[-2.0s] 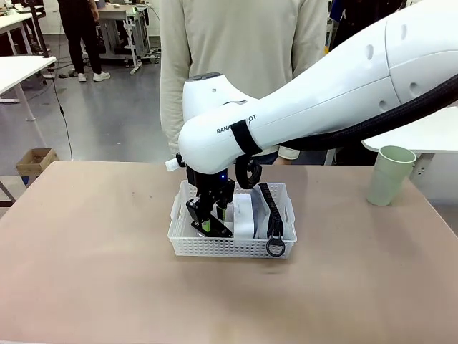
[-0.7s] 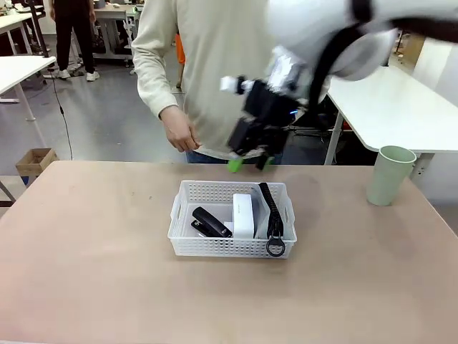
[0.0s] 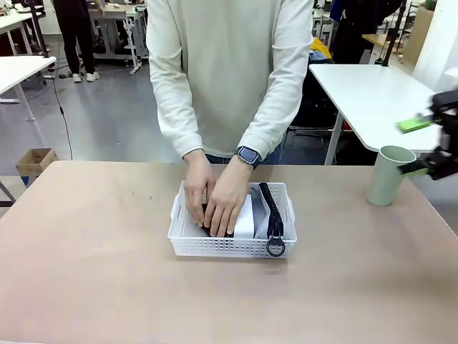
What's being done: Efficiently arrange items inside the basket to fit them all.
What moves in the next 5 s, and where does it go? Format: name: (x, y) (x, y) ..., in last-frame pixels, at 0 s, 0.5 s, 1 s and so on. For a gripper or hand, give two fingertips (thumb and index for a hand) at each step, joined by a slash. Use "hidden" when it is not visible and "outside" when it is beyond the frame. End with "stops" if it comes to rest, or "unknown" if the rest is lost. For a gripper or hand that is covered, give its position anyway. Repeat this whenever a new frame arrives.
black stapler: (215, 221) (226, 219) stops
human hand on the left: (209, 204)/(203, 223) (219, 198)/(217, 211) (196, 154)/(191, 161) outside outside outside outside outside outside outside outside
human hand on the right: (206, 226)/(213, 236) (213, 221)/(216, 234) (244, 148)/(244, 156) outside outside outside outside outside outside outside outside
robot's right gripper: (398, 173)/(397, 132) outside (450, 190)/outside (451, 190)/outside (451, 190)/outside (449, 191)/outside (456, 186)/outside outside outside outside (454, 193)/(436, 209)

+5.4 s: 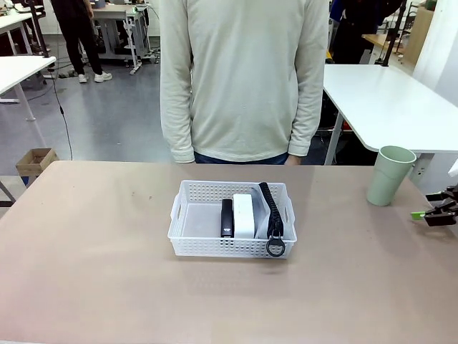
light green plastic cup: (390, 175) (390, 175) (389, 174) (388, 174) (387, 174) (385, 173) (386, 173) (386, 173) (401, 163) (416, 154) (426, 151)
robot's right gripper: (429, 200)/(415, 216) (415, 197)/(401, 209) (403, 192)/(389, 203) (391, 188)/(380, 200) (384, 184)/(374, 196) (382, 178)/(372, 190) (385, 171)/(375, 183) (380, 172)/(377, 175) (382, 171)/(381, 172) (425, 144)/(415, 150) (432, 143)/(424, 145)

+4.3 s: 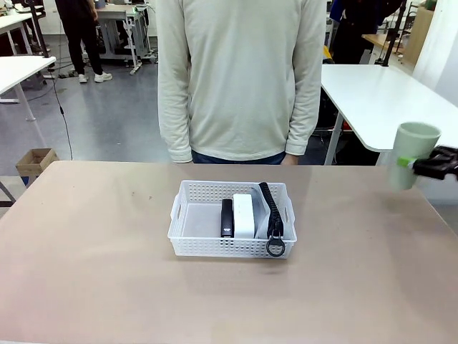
light green plastic cup: (412, 155) (422, 152) (432, 149) (352, 171) (272, 192) (256, 196) (243, 197) (217, 201) (209, 200) (208, 203) (207, 206)
robot's right gripper: (414, 150)/(401, 158) (433, 142)/(425, 143) (429, 146)/(422, 149) (359, 155)/(351, 155) (278, 184)/(259, 188) (265, 190)/(245, 197) (251, 199)/(229, 205) (222, 211)/(193, 211) (222, 196)/(191, 190) (221, 188)/(190, 179) (222, 191)/(191, 182)

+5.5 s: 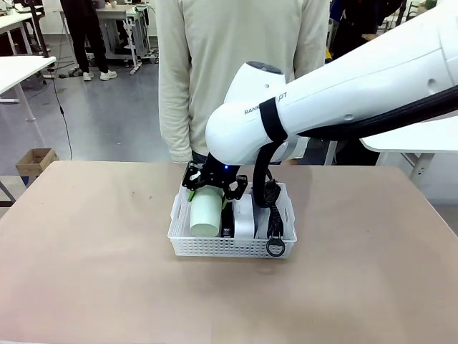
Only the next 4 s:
light green plastic cup: (206, 209) (205, 210) (203, 211) (202, 212) (200, 213) (196, 215) stops
robot's right gripper: (221, 207)/(192, 199) (217, 215)/(188, 208) (218, 216)/(189, 209) (218, 215)/(189, 208) (220, 214)/(187, 206) (219, 213)/(186, 205) (222, 200)/(188, 191) (282, 171)/(259, 141) (417, 183)/(432, 136)

